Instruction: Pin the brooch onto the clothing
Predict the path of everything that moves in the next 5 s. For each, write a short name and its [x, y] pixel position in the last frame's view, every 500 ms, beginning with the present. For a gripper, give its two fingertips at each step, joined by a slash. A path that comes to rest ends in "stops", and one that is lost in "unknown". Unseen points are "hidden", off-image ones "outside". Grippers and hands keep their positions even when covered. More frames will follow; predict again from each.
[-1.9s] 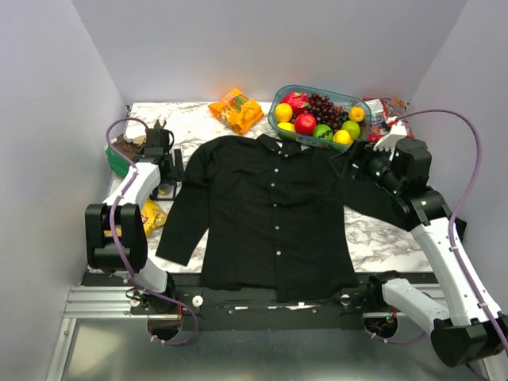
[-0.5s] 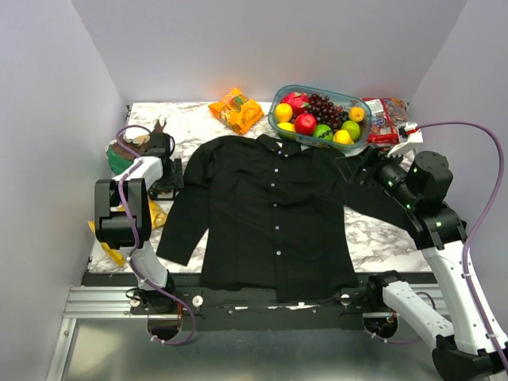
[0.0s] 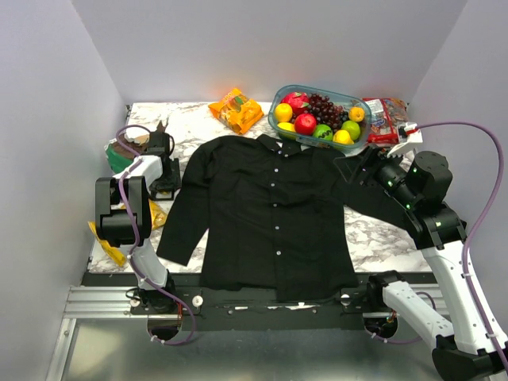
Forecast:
round brooch: [164, 190] [164, 190] hidden [235, 176] [258, 190] [264, 196] [304, 240] hidden hidden hidden hidden
robot's left gripper: [161, 190]/[175, 189] [164, 190]/[174, 189] [171, 184]/[182, 183] [224, 179]/[232, 182] [259, 192]/[261, 196] [267, 199]/[266, 203] [269, 205]/[269, 207] [268, 196]/[269, 199] [261, 199]/[268, 209] [312, 245]/[316, 263] [350, 263]/[349, 280]
robot's right gripper: [336, 159]/[355, 158] [336, 159]/[355, 158] [333, 159]/[351, 158] [314, 171]/[328, 168] [286, 188]/[293, 178] [275, 196]/[278, 185] [269, 195]/[269, 185] [280, 189]/[288, 182] [304, 198]/[318, 195] [310, 189]/[326, 187] [310, 185]/[326, 182]

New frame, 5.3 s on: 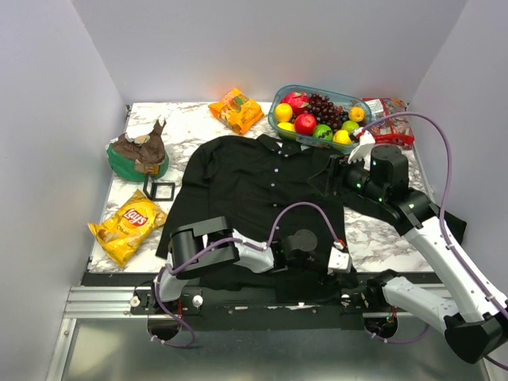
robot's left gripper: [357, 273]/[354, 288] [363, 283]/[360, 293] [364, 289]/[361, 300] [367, 293]/[363, 303] [366, 302]/[365, 304] [366, 303]/[366, 303] [360, 294]/[360, 294] [342, 270]/[342, 280] [355, 298]/[356, 319] [377, 308]/[379, 329] [369, 306]/[375, 326]

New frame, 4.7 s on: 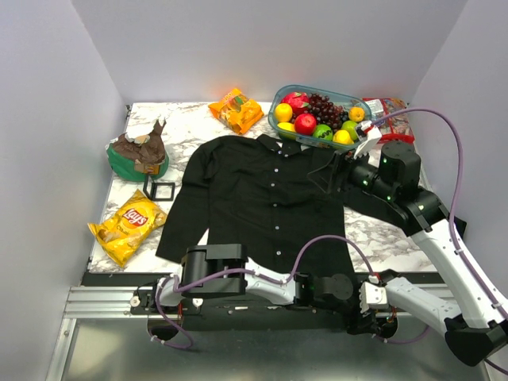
round brooch: hidden hidden hidden hidden hidden hidden hidden [321, 252] [274, 228] [274, 237] [273, 239]
robot's left gripper: [375, 310]/[378, 330] [368, 304]/[375, 325] [365, 300]/[376, 321] [365, 302]/[368, 307] [357, 292]/[357, 292] [349, 292]/[349, 292] [351, 315]/[351, 315] [320, 260]/[320, 260] [273, 235]/[273, 235] [272, 243]/[272, 243] [272, 244]/[272, 244]
robot's right gripper: [309, 174]/[325, 169] [308, 174]/[324, 169] [310, 174]/[327, 168] [311, 177]/[327, 171] [311, 178]/[327, 172] [311, 177]/[328, 171] [312, 174]/[329, 169] [312, 174]/[329, 168] [301, 203]/[310, 194] [283, 229]/[286, 218] [273, 233]/[276, 223]

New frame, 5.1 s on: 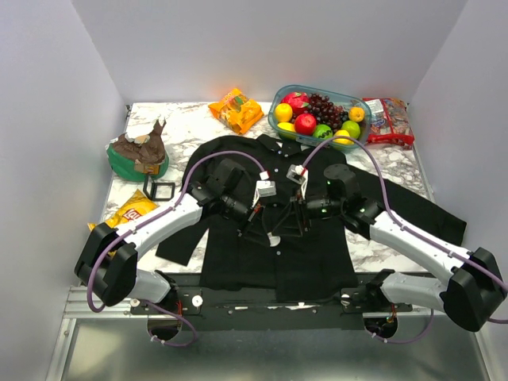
round brooch: [273, 239] [273, 239] [273, 229] [272, 209] [268, 205] [270, 203] [274, 201] [273, 204] [270, 205] [268, 206] [267, 201]
robot's left gripper: [272, 244]/[272, 244] [271, 244]/[271, 244] [266, 223]/[268, 240] [254, 203]/[262, 217] [260, 201]/[263, 206] [266, 207]/[266, 207] [273, 203]/[273, 203] [272, 206]/[272, 206] [268, 207]/[268, 207] stops
robot's right gripper: [272, 233]/[274, 225] [270, 232]/[270, 232] [274, 226]/[274, 226] [273, 200]/[273, 200] [270, 198]/[270, 198] [269, 199]/[269, 199] [272, 203]/[273, 200] [274, 204]/[274, 204] [268, 203]/[268, 203] [268, 208]/[270, 205] [289, 200]/[298, 186]

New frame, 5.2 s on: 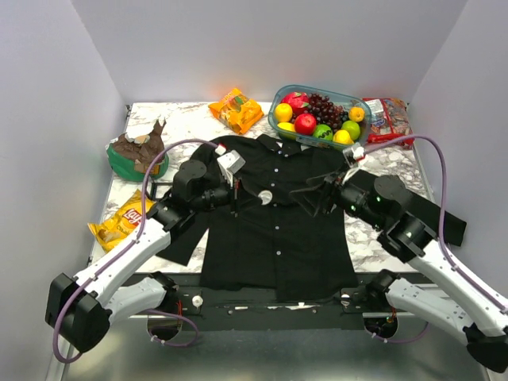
round brooch: [265, 197] [269, 168] [292, 164] [293, 169] [294, 171] [295, 171] [296, 174] [296, 177] hidden hidden hidden
robot's left gripper: [263, 200]/[263, 200] [268, 172]/[268, 172] [294, 169]/[294, 169] [291, 178]/[291, 178] [294, 173]/[294, 173] [294, 173]/[294, 173] [294, 174]/[294, 174] [296, 180]/[296, 180] [298, 174]/[298, 174] stops
robot's right gripper: [292, 190]/[306, 180] [307, 176]/[323, 176] [307, 215]/[319, 215] [307, 228]/[320, 229] [310, 233]/[318, 234] [309, 242]/[309, 242] [308, 242]/[316, 243] [322, 177]/[334, 180] [315, 174]/[325, 177] [314, 176]/[321, 178] [317, 180]/[317, 180]

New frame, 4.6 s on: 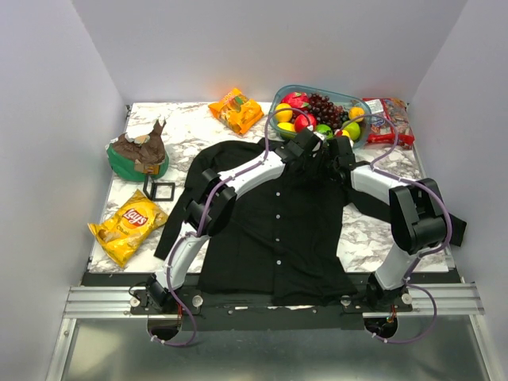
robot's right gripper: [314, 176]/[321, 178] [317, 179]/[317, 179] [312, 180]/[312, 180] [307, 177]/[307, 177] [304, 176]/[304, 176] [301, 175]/[301, 175] [302, 177]/[302, 177] [314, 162]/[322, 164] [331, 181]/[341, 184] [338, 181]/[349, 185] [338, 188]/[349, 192]

